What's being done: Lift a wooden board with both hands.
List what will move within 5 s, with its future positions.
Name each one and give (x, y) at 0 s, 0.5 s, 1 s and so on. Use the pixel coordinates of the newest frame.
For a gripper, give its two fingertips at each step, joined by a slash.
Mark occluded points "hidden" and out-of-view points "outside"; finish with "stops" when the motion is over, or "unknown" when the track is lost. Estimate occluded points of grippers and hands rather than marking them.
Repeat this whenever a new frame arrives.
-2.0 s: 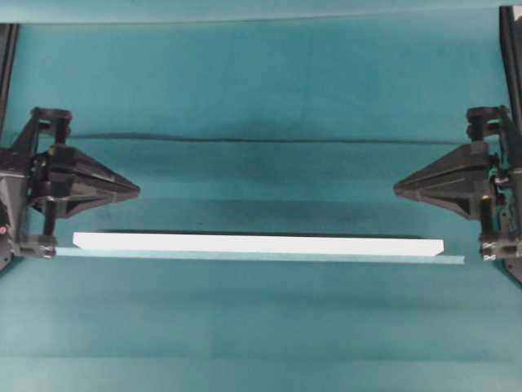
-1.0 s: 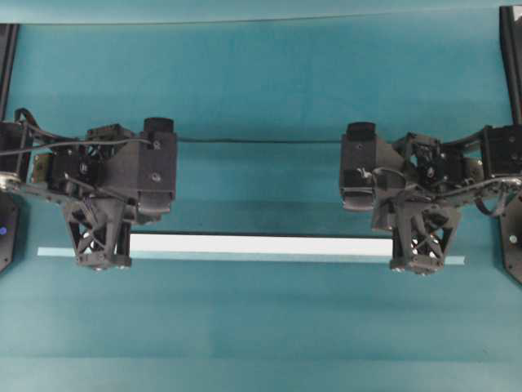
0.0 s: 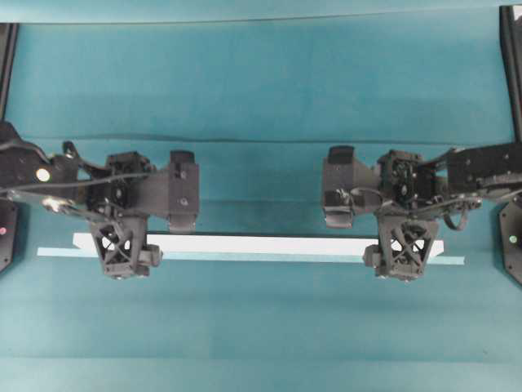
long white wooden board: (259, 244) (259, 244) (259, 244) (259, 244) (259, 244) (259, 244) (256, 237) (258, 228) (258, 219) (258, 210) (258, 195)
left gripper: (148, 247)/(148, 203) (156, 256)/(156, 213) (158, 261)/(158, 218) (158, 260)/(158, 218) (157, 249)/(157, 233) (157, 249)/(157, 234) (148, 244)/(148, 227) (142, 236)/(142, 217) (134, 227)/(134, 207) (126, 218)/(126, 196) (116, 207)/(116, 182)
right gripper: (380, 249)/(382, 205) (378, 255)/(379, 212) (372, 265)/(374, 222) (371, 265)/(373, 223) (372, 253)/(373, 237) (372, 253)/(373, 238) (376, 247)/(377, 230) (385, 237)/(386, 218) (394, 232)/(395, 211) (406, 225)/(406, 201) (426, 210)/(427, 183)

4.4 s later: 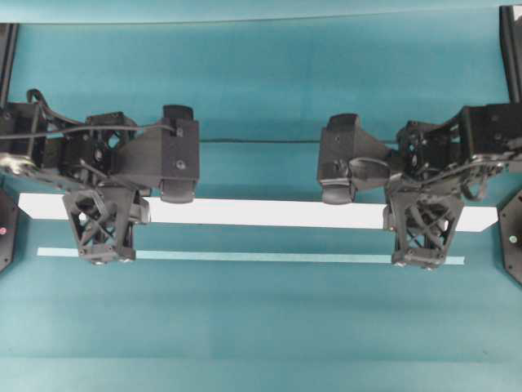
long white wooden board: (258, 212) (258, 198) (258, 184) (259, 175) (258, 171) (257, 168) (260, 179) (262, 194) (264, 209) (265, 220) (263, 226)
left gripper: (128, 220)/(128, 198) (118, 209)/(118, 184) (108, 198)/(108, 170) (100, 191)/(100, 162) (95, 186)/(95, 157) (93, 183)/(93, 153) (113, 190)/(113, 162) (130, 204)/(130, 179) (147, 219)/(147, 198) (158, 229)/(158, 210) (162, 234)/(162, 216)
right gripper: (401, 228)/(402, 205) (422, 213)/(423, 187) (443, 198)/(444, 169) (454, 188)/(454, 158) (455, 185)/(455, 154) (454, 184)/(454, 153) (434, 195)/(434, 166) (407, 207)/(408, 182) (391, 219)/(392, 198) (382, 229)/(382, 210) (375, 236)/(376, 218)

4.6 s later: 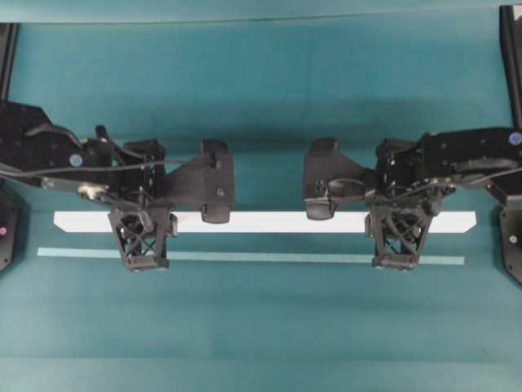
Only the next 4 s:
long white wooden board: (265, 221) (263, 227) (261, 233) (259, 238) stops
left gripper: (159, 230)/(159, 212) (162, 235)/(162, 217) (165, 239)/(165, 222) (168, 243)/(168, 228) (167, 245)/(167, 230) (166, 247)/(166, 231) (165, 250)/(165, 232) (161, 260)/(161, 222) (152, 251)/(156, 208)
right gripper: (380, 230)/(381, 212) (374, 237)/(375, 219) (368, 243)/(369, 226) (362, 249)/(363, 234) (362, 249)/(363, 234) (362, 249)/(363, 234) (363, 253)/(363, 231) (360, 262)/(362, 223) (365, 250)/(370, 207)

